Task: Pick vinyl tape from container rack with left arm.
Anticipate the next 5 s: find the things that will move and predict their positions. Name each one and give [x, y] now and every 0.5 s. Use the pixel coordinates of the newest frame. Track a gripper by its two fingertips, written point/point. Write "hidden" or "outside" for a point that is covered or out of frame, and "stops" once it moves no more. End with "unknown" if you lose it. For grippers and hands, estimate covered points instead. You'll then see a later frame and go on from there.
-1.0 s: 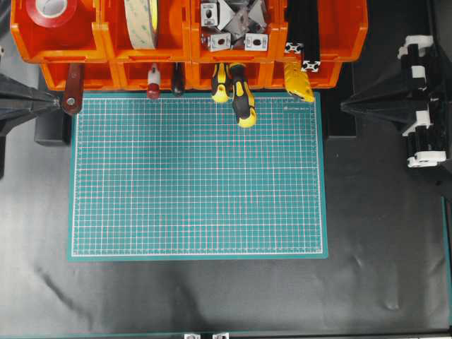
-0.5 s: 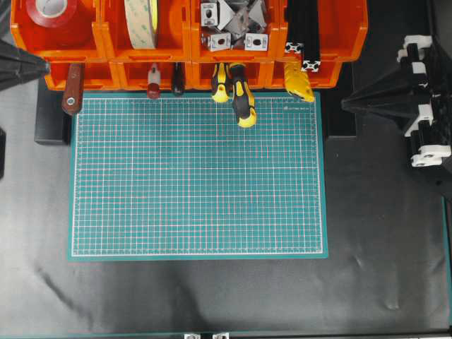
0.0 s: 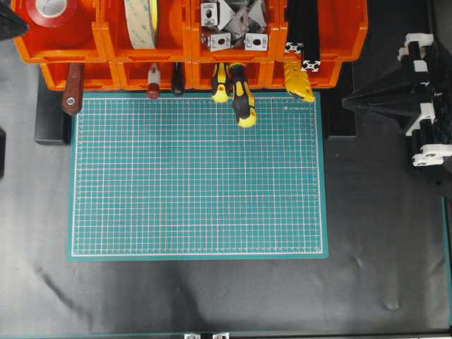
red vinyl tape roll: [52, 6] [52, 6] [52, 7] [53, 8] [54, 7] [54, 7] [32, 58] [116, 197] [170, 194] [179, 183] [181, 179]
robot's left gripper: [31, 26]/[31, 32] [57, 1]/[56, 28] outside/[51, 58] [67, 1]/[67, 60] [65, 9]/[65, 52] [62, 18]/[62, 35] [31, 37]/[28, 59] [113, 227]/[106, 246] [178, 207]/[174, 222] [180, 192]/[176, 205] [180, 192]/[176, 205]
robot's right gripper: [352, 101]/[351, 92] [358, 98]/[357, 89] [363, 96]/[361, 86] [363, 96]/[361, 86] [363, 95]/[362, 86] [363, 95]/[362, 86] [366, 95]/[364, 86] [378, 94]/[376, 84] [383, 92]/[381, 82] stops

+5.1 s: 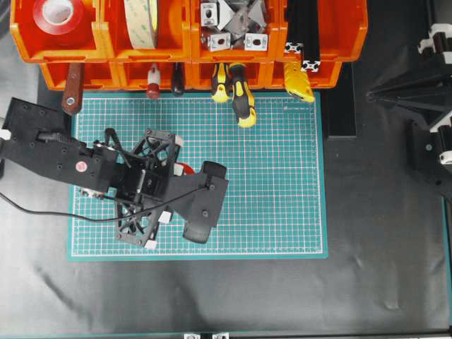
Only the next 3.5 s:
robot's left gripper: [181, 191]/[177, 205] [190, 169]/[177, 218] [173, 163]/[160, 219] [85, 128]/[65, 196] [25, 90]/[5, 161] [31, 93]/[12, 164] [32, 94]/[13, 164] [33, 90]/[16, 160]

